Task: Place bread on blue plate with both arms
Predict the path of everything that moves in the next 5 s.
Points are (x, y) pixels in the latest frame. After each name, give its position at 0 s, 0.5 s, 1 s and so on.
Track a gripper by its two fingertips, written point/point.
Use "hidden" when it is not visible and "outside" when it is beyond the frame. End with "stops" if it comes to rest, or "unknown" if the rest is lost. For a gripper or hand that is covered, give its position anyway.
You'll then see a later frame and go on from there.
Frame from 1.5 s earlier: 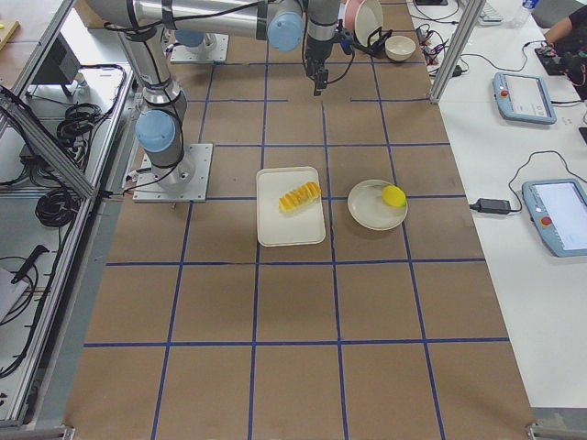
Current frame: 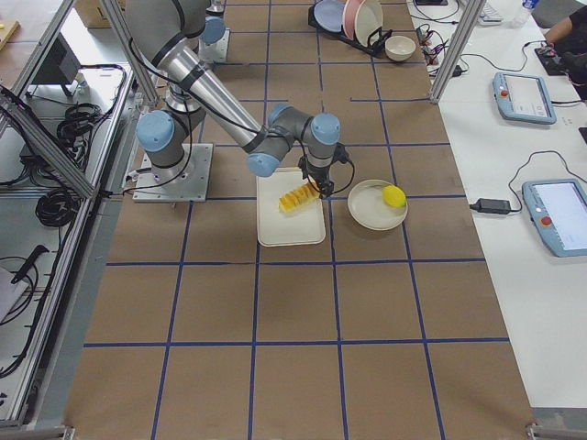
yellow ridged bread: (299, 196) (299, 196) (299, 192) (298, 177) (297, 163) (298, 136) (299, 126) (298, 125) (297, 125) stops
blue plate: (330, 15) (330, 15) (330, 15) (330, 15) (330, 15) (330, 12) (326, 11) (320, 10) (314, 10) (326, 46) (332, 79)
robot's left gripper: outside outside (340, 0)/(339, 6) (336, 5)/(336, 8) (336, 6)/(336, 7) outside outside outside outside (328, 27)/(328, 28) (334, 60)/(334, 60)
robot's right gripper: (309, 177)/(324, 195) (302, 181)/(316, 199) (301, 190)/(305, 195) (302, 189)/(303, 190) (304, 162)/(304, 163) (306, 127)/(307, 128) (306, 119)/(306, 120) (305, 119)/(306, 120) stops

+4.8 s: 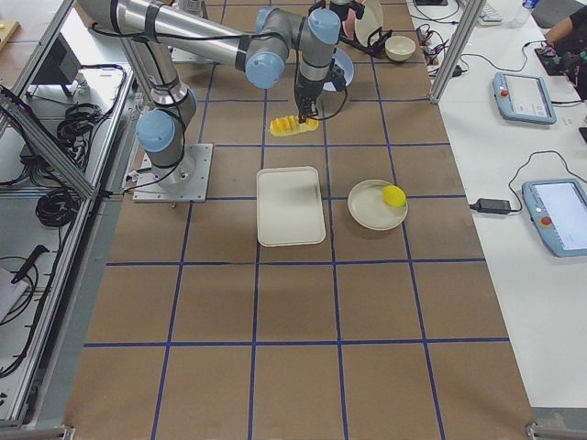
yellow ridged bread: (293, 126) (297, 115) (303, 109) (310, 102) (319, 94) (327, 86) (330, 91) stops
blue plate: (334, 69) (330, 90) (328, 94) stops
robot's left gripper: (332, 46)/(332, 47) (332, 69)/(332, 69) (331, 69)/(332, 72) (329, 38)/(331, 47) (318, 9)/(321, 20) outside outside stops
robot's right gripper: (301, 121)/(301, 122) (302, 114)/(303, 115) (309, 103)/(309, 104) (315, 96)/(316, 97) (325, 77)/(325, 78) (333, 80)/(333, 81) (335, 77)/(339, 86) (342, 67)/(352, 83) (331, 65)/(342, 82) (316, 70)/(326, 88) (315, 72)/(325, 90)

